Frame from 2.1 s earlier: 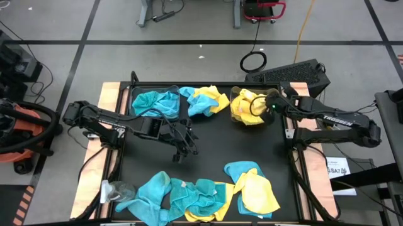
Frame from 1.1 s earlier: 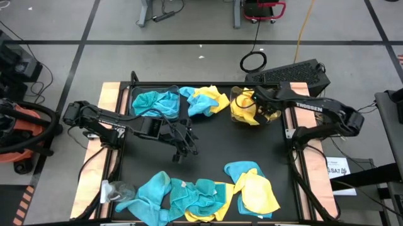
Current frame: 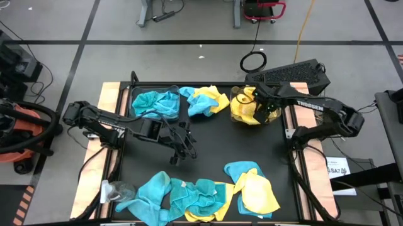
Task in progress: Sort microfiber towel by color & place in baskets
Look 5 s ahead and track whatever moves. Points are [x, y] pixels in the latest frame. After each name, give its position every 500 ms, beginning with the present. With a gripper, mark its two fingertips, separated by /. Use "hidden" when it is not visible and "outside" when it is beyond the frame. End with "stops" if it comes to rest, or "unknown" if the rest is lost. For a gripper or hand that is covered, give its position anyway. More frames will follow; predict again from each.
robot's right gripper: [263, 112]/[266, 107] [258, 111]/[262, 105] [256, 120]/[259, 113] [251, 129]/[252, 121] [246, 142]/[246, 133] [244, 157]/[242, 148] [249, 174]/[247, 165] [247, 183]/[245, 173] [240, 183]/[237, 173] [233, 173]/[232, 164] [236, 168]/[235, 160]

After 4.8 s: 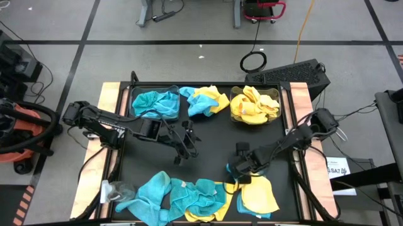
flat yellow towel: [257, 191] [256, 189] [253, 185] [250, 176] [257, 174] stops
light blue towel: [249, 188] [248, 186] [247, 181] [242, 172] [238, 167] [235, 165] [231, 164] [229, 162] [231, 150] [219, 144] [204, 130]
robot's left gripper: [201, 141]/[198, 153] [204, 141]/[202, 154] [213, 146]/[211, 158] [227, 155]/[224, 167] [233, 156]/[231, 169] [234, 151]/[231, 169] [236, 154]/[233, 171] [233, 157]/[233, 158] [229, 143]/[229, 143] [222, 143]/[222, 143] [201, 120]/[201, 121]
robot's right gripper: [236, 168]/[236, 159] [234, 165]/[234, 164] [233, 160]/[233, 160] [235, 154]/[235, 154] [234, 149]/[234, 149] [227, 152]/[227, 152] [224, 151]/[224, 151] [229, 153]/[229, 153] [239, 161]/[239, 161] [231, 151]/[231, 150] [230, 155]/[231, 144]

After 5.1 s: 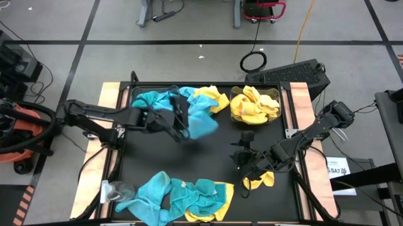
light blue towel: [200, 124] [173, 103] [161, 98] [161, 100] [160, 101] stops
robot's left gripper: [195, 114]/[195, 115] [164, 87]/[164, 87] [154, 88]/[154, 88] [151, 99]/[151, 100] [150, 100]/[154, 105] [151, 97]/[157, 106] [150, 95]/[156, 104] [160, 92]/[166, 101] [158, 102]/[164, 111] [160, 101]/[165, 110] [155, 93]/[161, 102]

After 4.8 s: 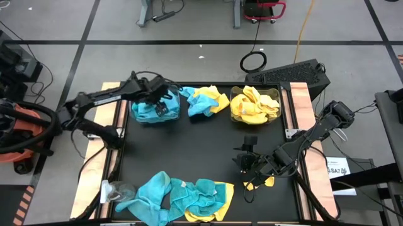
long light blue towel: [148, 200] [148, 200] [148, 200] [148, 200] [148, 200] [148, 200] [150, 199] [159, 189] [173, 167] [183, 149] [191, 140]
robot's left gripper: [157, 96]/[163, 105] [158, 101]/[162, 112] [164, 132]/[163, 145] [161, 160]/[159, 173] [160, 178]/[157, 190] [159, 182]/[156, 194] [160, 186]/[159, 186] [165, 172]/[165, 172] [175, 154]/[175, 154] [184, 135]/[184, 136] [192, 127]/[192, 127]
robot's right gripper: [233, 158]/[234, 149] [233, 158]/[234, 149] [231, 159]/[232, 150] [230, 160]/[231, 150] [230, 160]/[230, 151] [230, 160]/[230, 151] [230, 160]/[230, 151] [229, 161]/[229, 151] [222, 171]/[221, 161] [205, 170]/[204, 160] [193, 158]/[194, 148]

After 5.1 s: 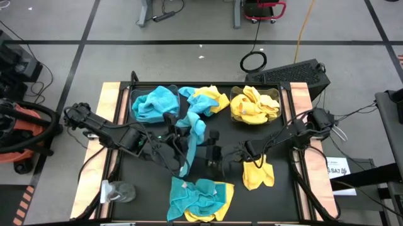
long light blue towel: [192, 138] [193, 143] [194, 147] [193, 149] [192, 150] [190, 152] [190, 152] [192, 153] [196, 161] [201, 163] [199, 157]
robot's left gripper: [193, 127]/[193, 127] [198, 135]/[198, 135] [197, 156]/[197, 156] [195, 165]/[195, 165] [195, 160]/[192, 170] [187, 162]/[184, 178] [185, 160]/[183, 176] [180, 153]/[181, 168] [184, 144]/[186, 159] [200, 152]/[198, 168] [202, 156]/[202, 157]
robot's right gripper: [192, 155]/[193, 146] [190, 146]/[192, 137] [189, 142]/[191, 133] [188, 141]/[189, 134] [190, 139]/[190, 139] [191, 140]/[191, 140] [193, 137]/[193, 137] [196, 143]/[196, 143] [196, 158]/[196, 158] [196, 158]/[196, 158] [197, 155]/[197, 155]

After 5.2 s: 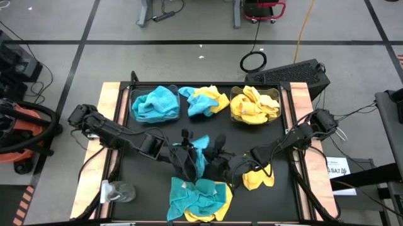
long light blue towel: [197, 154] [177, 124] [154, 102] [153, 105] [153, 105] [154, 106] [155, 107] stops
robot's left gripper: [200, 151]/[200, 152] [177, 118]/[177, 118] [152, 91]/[153, 91] [153, 91]/[154, 91] [156, 99]/[156, 100] [160, 105]/[161, 105] [157, 101]/[159, 104] [151, 93]/[155, 99] [149, 91]/[153, 97] [156, 99]/[157, 101] [158, 108]/[159, 108]
robot's right gripper: [199, 153]/[199, 152] [206, 152]/[207, 144] [207, 153]/[208, 145] [209, 156]/[209, 148] stops

